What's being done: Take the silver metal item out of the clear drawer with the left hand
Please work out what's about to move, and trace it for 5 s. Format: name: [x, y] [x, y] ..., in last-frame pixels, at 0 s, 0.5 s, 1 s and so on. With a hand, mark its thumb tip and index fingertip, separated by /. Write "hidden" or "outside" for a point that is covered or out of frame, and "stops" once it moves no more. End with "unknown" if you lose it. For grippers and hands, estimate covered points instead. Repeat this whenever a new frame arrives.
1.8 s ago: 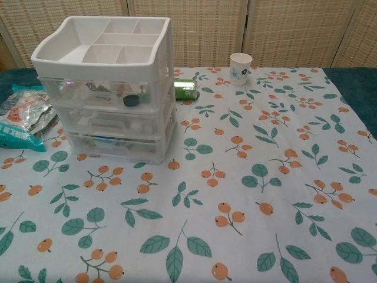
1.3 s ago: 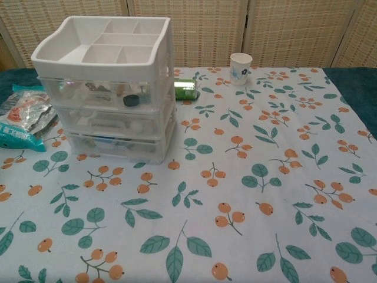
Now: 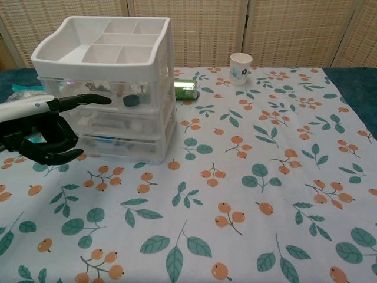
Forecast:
silver beaded metal piece: [98, 90] [98, 90] [98, 90] [98, 89] [98, 89] [96, 94] stops
dark round cap: [131, 100] [131, 100] [131, 100] [132, 100] [133, 101] [131, 105] stops
left robot hand: [82, 152]/[110, 101] [83, 152]/[106, 107] [90, 146]/[110, 103] [97, 142]/[116, 104] [98, 139]/[118, 106] [94, 146]/[116, 114] [83, 144]/[106, 112] [62, 122]/[86, 90] [55, 114]/[80, 83] [57, 115]/[83, 87] [59, 116]/[85, 92]

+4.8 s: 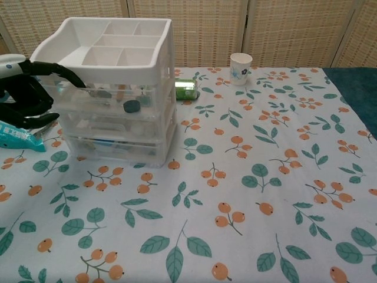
silver beaded metal piece: [95, 95] [95, 99] [94, 104] [93, 108] [94, 112] [95, 119] [95, 125] [84, 134] [75, 139] stops
clear plastic drawer: [105, 84] [105, 88] [104, 94] [103, 99] [104, 103] [108, 110] [107, 115] [102, 120] stops
white drawer organizer: [108, 90] [108, 91] [107, 92] [107, 92] [110, 93] [116, 94] [119, 96] stops
dark round cap: [132, 106] [132, 110] [131, 116] [129, 122] [129, 128] [131, 138] [130, 145] [127, 151] stops
wooden-handled tool: [120, 93] [118, 96] [116, 99] [114, 103] [114, 107] [116, 114] [117, 120] [111, 125] [114, 124] stops
left robot hand: [58, 116]/[85, 89] [60, 117]/[85, 96] [59, 121]/[82, 104] [53, 128]/[78, 111] [48, 134]/[75, 116] [46, 143]/[75, 124] [40, 149]/[72, 130] [32, 153]/[73, 122] [17, 116]/[54, 92] [36, 98]/[56, 89] [49, 113]/[67, 107]

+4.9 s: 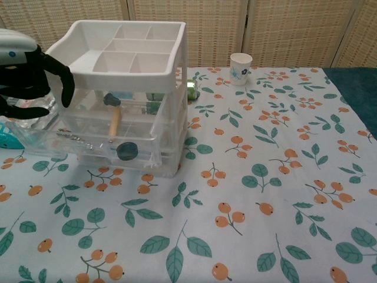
silver beaded metal piece: [75, 139] [75, 139] [76, 139] [79, 136] [80, 134] [84, 130] [83, 130] [84, 131] [88, 133] [87, 128] [83, 115]
dark round cap: [127, 151] [127, 151] [127, 151] [127, 151] [127, 150] [127, 149] [126, 148] [125, 148] [124, 149] [119, 154] [119, 154]
left robot hand: [48, 112]/[65, 106] [56, 123]/[78, 115] [62, 131]/[86, 122] [64, 134]/[88, 127] [67, 137]/[91, 129] [73, 135]/[94, 130] [78, 134]/[91, 131] [80, 133]/[93, 133] [82, 133]/[91, 134] [83, 129]/[89, 132] [79, 116]/[86, 119]

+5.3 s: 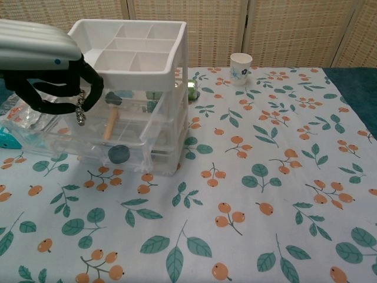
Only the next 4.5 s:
silver beaded metal piece: [81, 107] [52, 94] [18, 88] hidden hidden [6, 154] [33, 183] [50, 188] [59, 194] [59, 194]
dark round cap: [119, 154] [119, 154] [119, 154] [119, 154] [119, 154] [120, 154] [123, 156] [129, 157] stops
left robot hand: [77, 108]/[84, 110] [47, 96]/[56, 96] [13, 91]/[23, 91] outside outside [5, 156]/[8, 155] [28, 186]/[37, 183] [34, 185]/[48, 179] [25, 181]/[47, 171] outside

